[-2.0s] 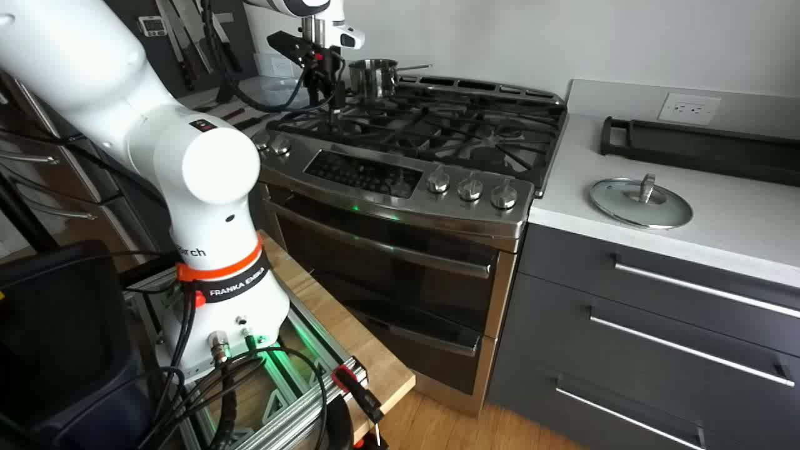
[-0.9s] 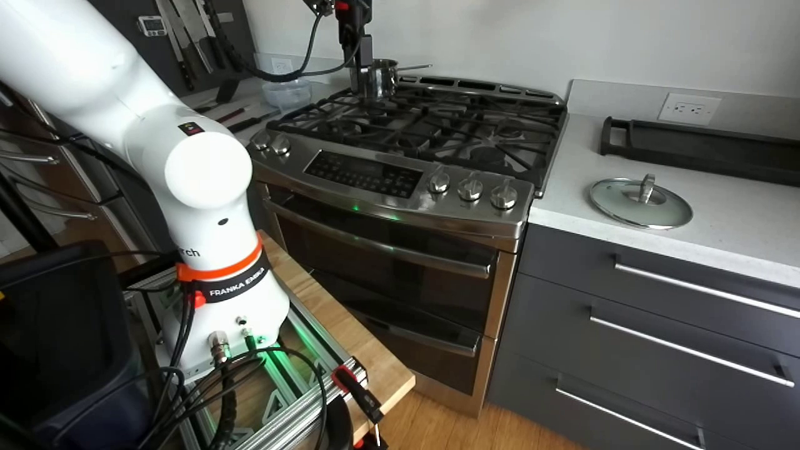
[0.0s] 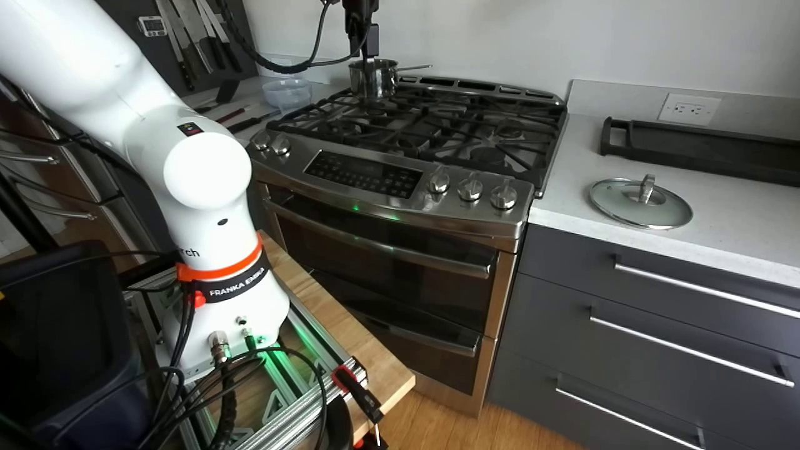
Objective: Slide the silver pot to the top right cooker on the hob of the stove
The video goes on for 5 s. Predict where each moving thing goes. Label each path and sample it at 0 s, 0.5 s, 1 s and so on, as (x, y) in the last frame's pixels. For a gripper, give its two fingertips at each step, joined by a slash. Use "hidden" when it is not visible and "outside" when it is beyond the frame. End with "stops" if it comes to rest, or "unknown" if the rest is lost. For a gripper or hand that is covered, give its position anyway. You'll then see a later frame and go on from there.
gripper: (369, 73)/(356, 58) (393, 59)/(383, 49) (412, 61)/(404, 56) (415, 62)/(405, 57) (432, 63)/(417, 57) (447, 62)/(424, 53) (446, 62)/(424, 50) (445, 60)/(421, 44) (433, 71)/(413, 49) (433, 76)/(414, 54) (427, 73)/(417, 59)

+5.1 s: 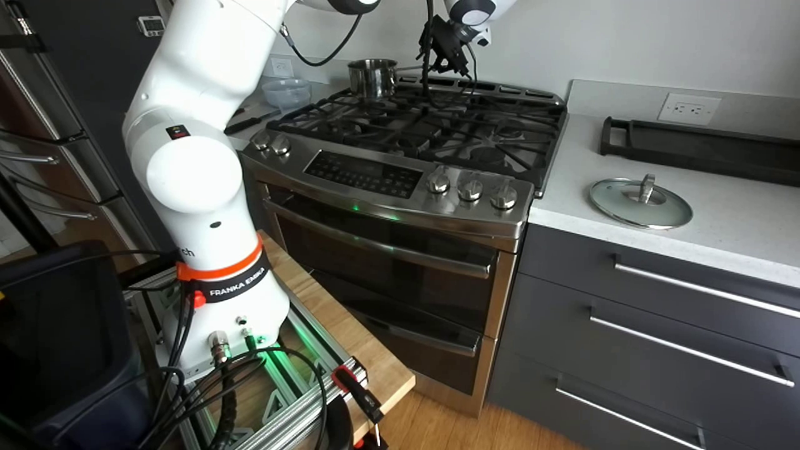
silver pot: (374, 79) (374, 79) (373, 78) (374, 77) (381, 78) (388, 79) (393, 80) (397, 80) (400, 81) (401, 81) (413, 82)
gripper: (427, 73)/(418, 61) (426, 75)/(418, 62) (422, 69)/(420, 65) (423, 69)/(421, 65) (431, 71)/(429, 67) (433, 72)/(431, 68) (439, 71)/(437, 67) (440, 74)/(438, 70) (441, 75)/(439, 71) (441, 74)/(439, 70) (454, 76)/(453, 72)

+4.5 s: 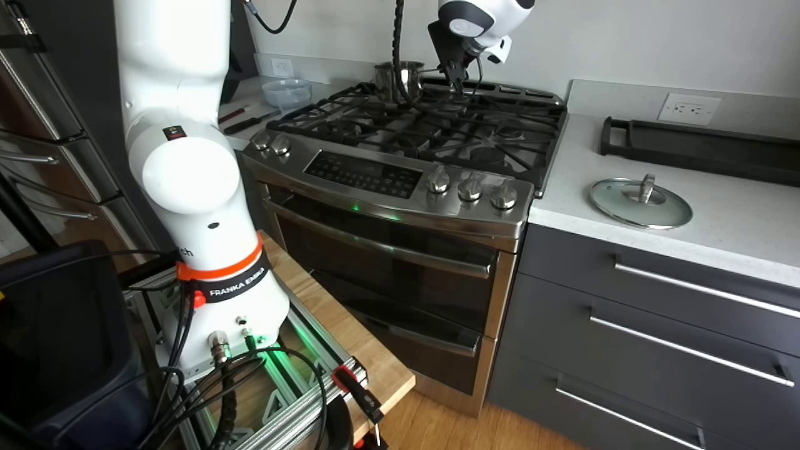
silver pot: (400, 81) (413, 82) (425, 82) (438, 83) (444, 85) (451, 87) (457, 89) (465, 90) (467, 90) (479, 92) (500, 93)
gripper: (441, 75)/(439, 70) (453, 76)/(452, 72) (464, 80)/(463, 75) (477, 82)/(476, 78) (482, 84)/(481, 80) (490, 87)/(489, 82) (500, 88)/(499, 84) (515, 86)/(514, 81) (515, 86)/(514, 81) (534, 87)/(533, 82) (554, 92)/(554, 87)

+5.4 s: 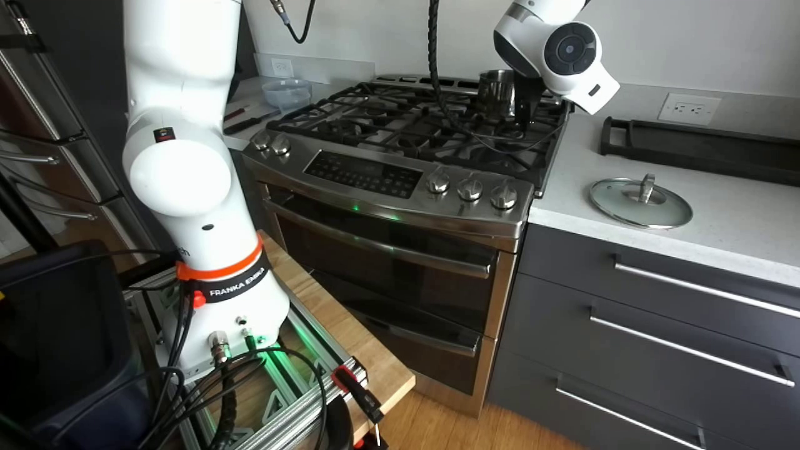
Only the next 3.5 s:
gripper: (566, 92)/(566, 87) (572, 102)/(572, 86) (576, 119)/(576, 82) (576, 121)/(569, 85) (575, 105)/(561, 72) (564, 81)/(544, 53) (554, 57)/(528, 31) unknown

